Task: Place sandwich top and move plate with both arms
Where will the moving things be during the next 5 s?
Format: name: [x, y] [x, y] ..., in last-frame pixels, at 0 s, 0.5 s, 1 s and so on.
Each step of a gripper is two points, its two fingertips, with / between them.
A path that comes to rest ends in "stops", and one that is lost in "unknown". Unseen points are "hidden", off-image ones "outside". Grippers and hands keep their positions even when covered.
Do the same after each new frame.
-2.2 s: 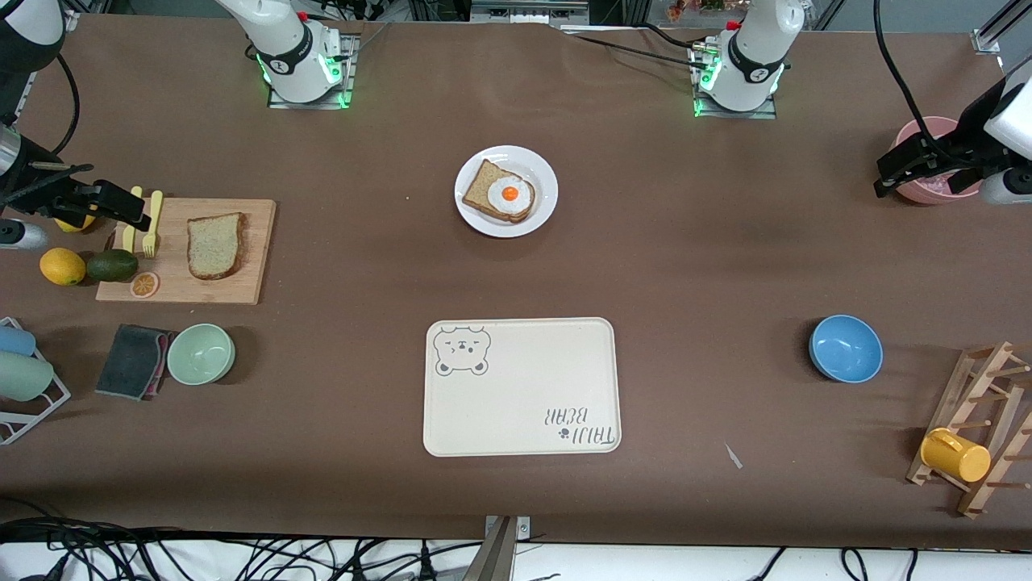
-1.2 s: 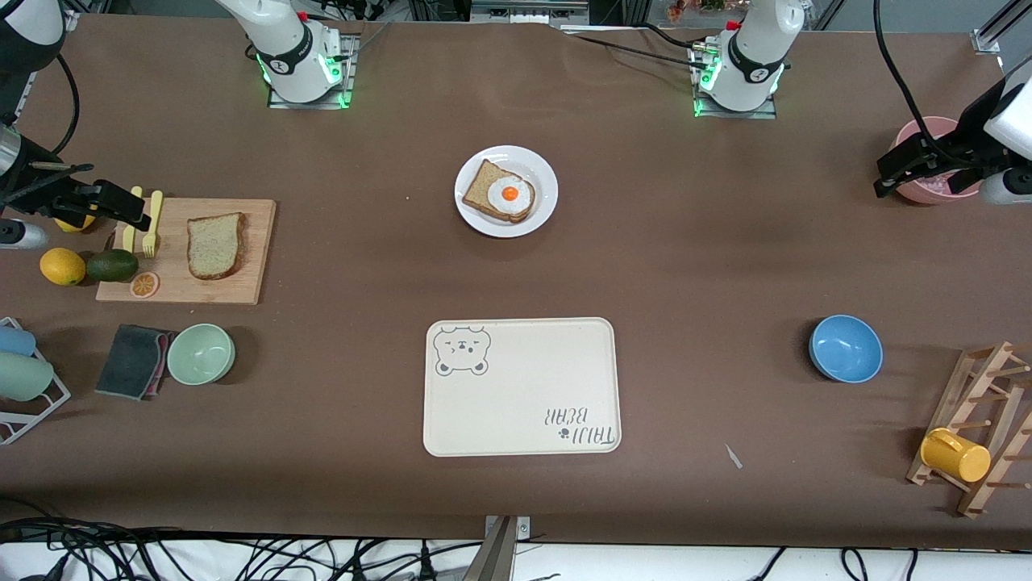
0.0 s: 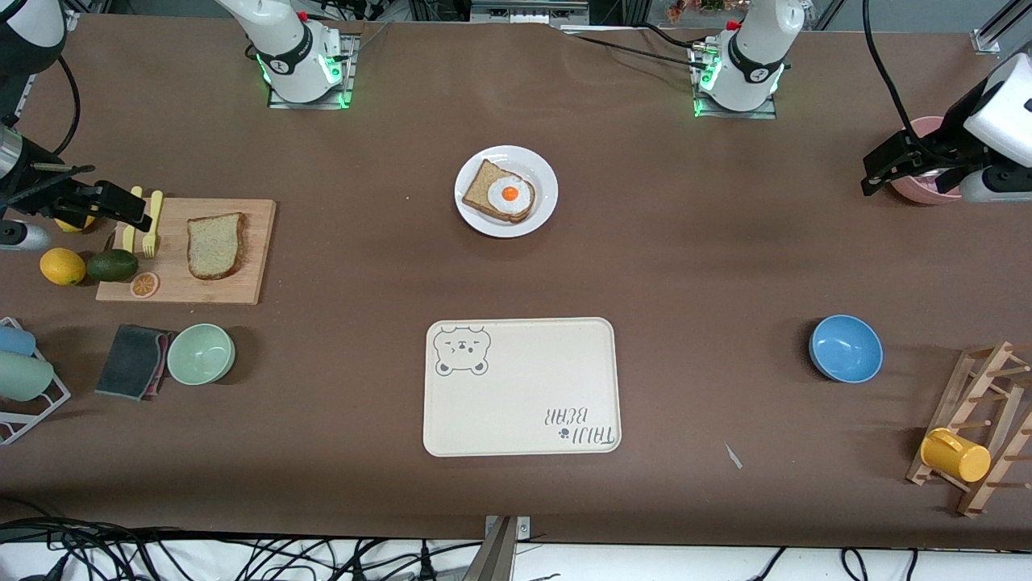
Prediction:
robot's right gripper: [86, 221]/[145, 225] [98, 215]/[156, 219] [146, 222]/[199, 226] [197, 240]/[238, 239] [211, 249]/[242, 248] [219, 247]/[245, 248] [228, 248]/[235, 248] [228, 247]/[231, 247] [220, 250]/[222, 250] [263, 250]/[265, 250] [371, 239]/[374, 239]

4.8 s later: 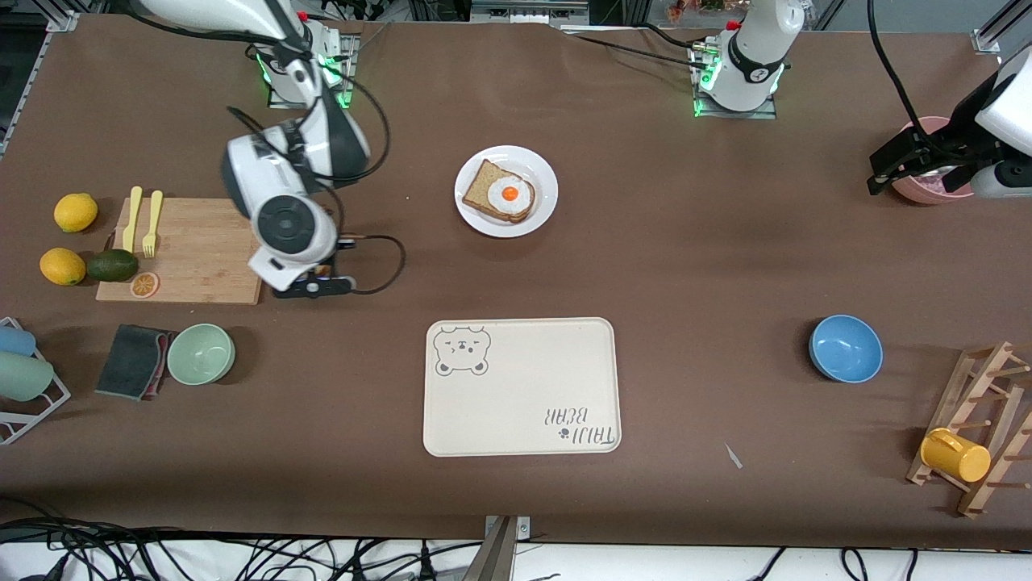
robot's left gripper: [872, 187]/[942, 185] [873, 187]/[942, 185] [873, 187]/[942, 185] [873, 187]/[942, 185] [873, 187]/[942, 185] [873, 187]/[942, 185] [871, 187]/[940, 185] [866, 186]/[936, 185] [856, 209]/[922, 207] [802, 250]/[853, 249] [735, 250]/[770, 255]
robot's right gripper: [320, 245]/[323, 245] [422, 226]/[424, 226] [494, 193]/[496, 193] [516, 185]/[518, 186] [506, 186]/[528, 195] [476, 194]/[519, 210] [367, 234]/[420, 241] [227, 252]/[285, 251] [165, 247]/[225, 243] [128, 229]/[188, 225] [98, 199]/[159, 199]

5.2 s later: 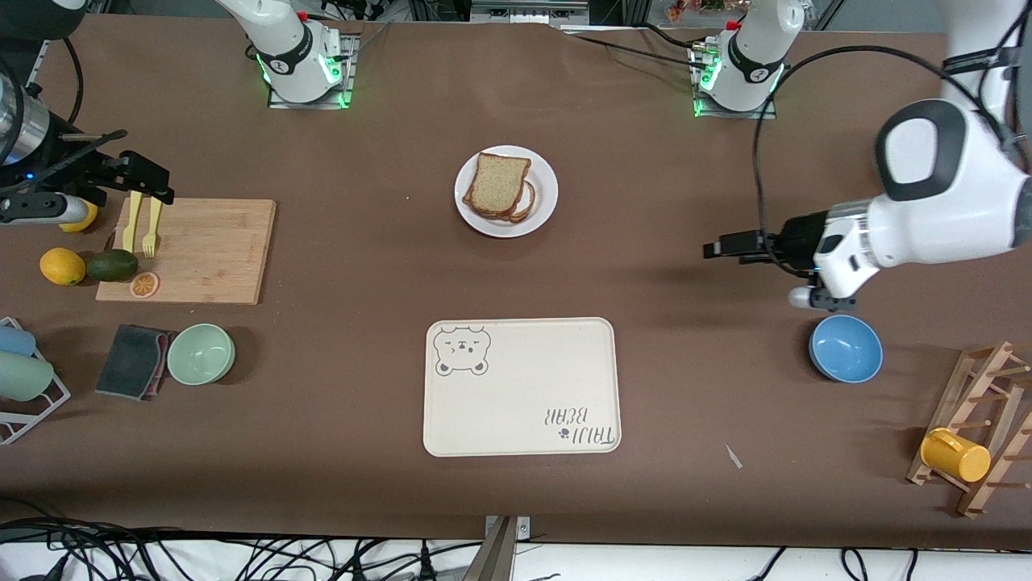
robot's left gripper: [706, 251]/[739, 257] [641, 254]/[671, 257] [615, 244]/[640, 248] [585, 229]/[608, 235] [558, 218]/[581, 225] [536, 196]/[561, 204] [538, 197]/[560, 204] [539, 198]/[554, 203] [539, 197]/[549, 200] stops

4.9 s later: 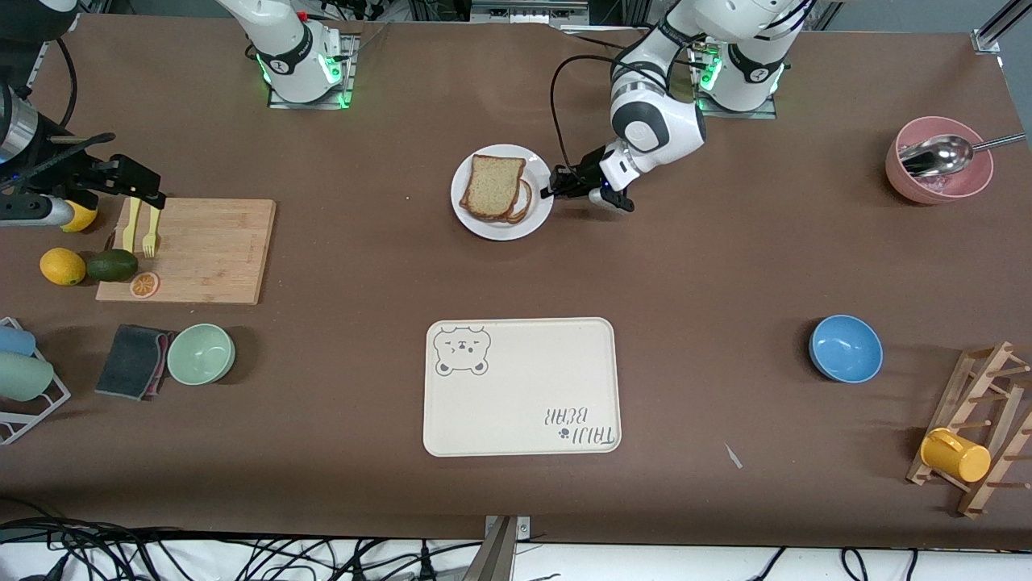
plain bread slice: [493, 186] [494, 189] [495, 201] [496, 215] [495, 233] [496, 271] [504, 325] [513, 371] [511, 385] stops
white round plate: [503, 192] [502, 195] [506, 206] [508, 220] [507, 237] [507, 275] [515, 328] [525, 373] [524, 386] stops
toast with fried egg: [497, 194] [497, 197] [499, 209] [501, 223] [501, 241] [502, 278] [511, 331] [521, 376] [519, 389] stops
robot's left gripper: [541, 196]/[543, 196] [541, 197]/[543, 198] [545, 207]/[547, 208] [549, 219]/[551, 219] [549, 231]/[550, 232] [555, 264]/[556, 265] [559, 319]/[560, 320] [570, 361]/[571, 362] [563, 371]/[564, 371] stops

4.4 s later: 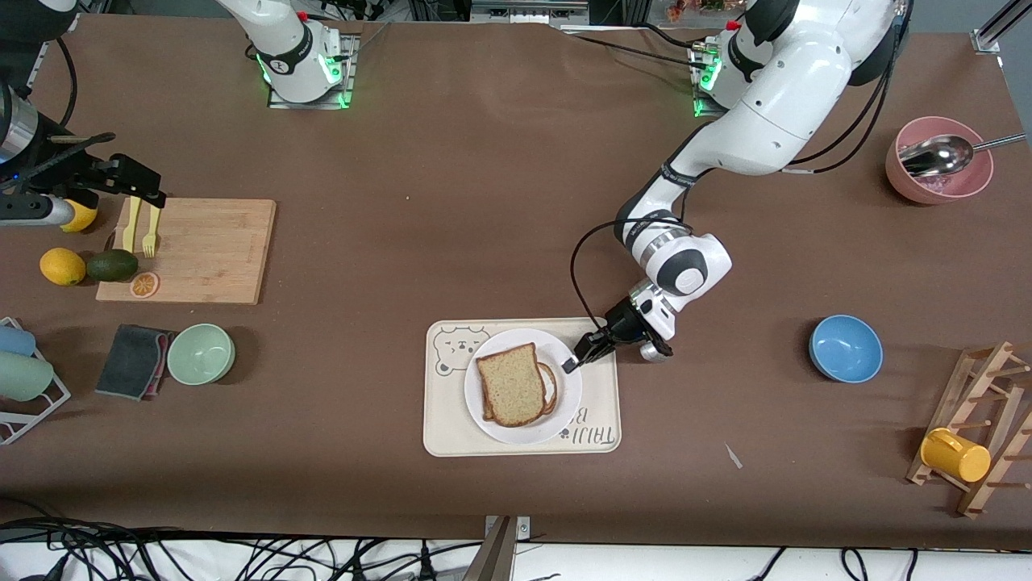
robot's left gripper: [563, 371]/[564, 371] [562, 373]/[567, 374] [575, 390]/[592, 390] [589, 394]/[608, 392] [601, 401]/[619, 397] [612, 414]/[630, 406] [648, 413]/[670, 408] [730, 390]/[762, 387] [810, 339]/[859, 333] [880, 271]/[941, 264] [897, 223]/[961, 217]

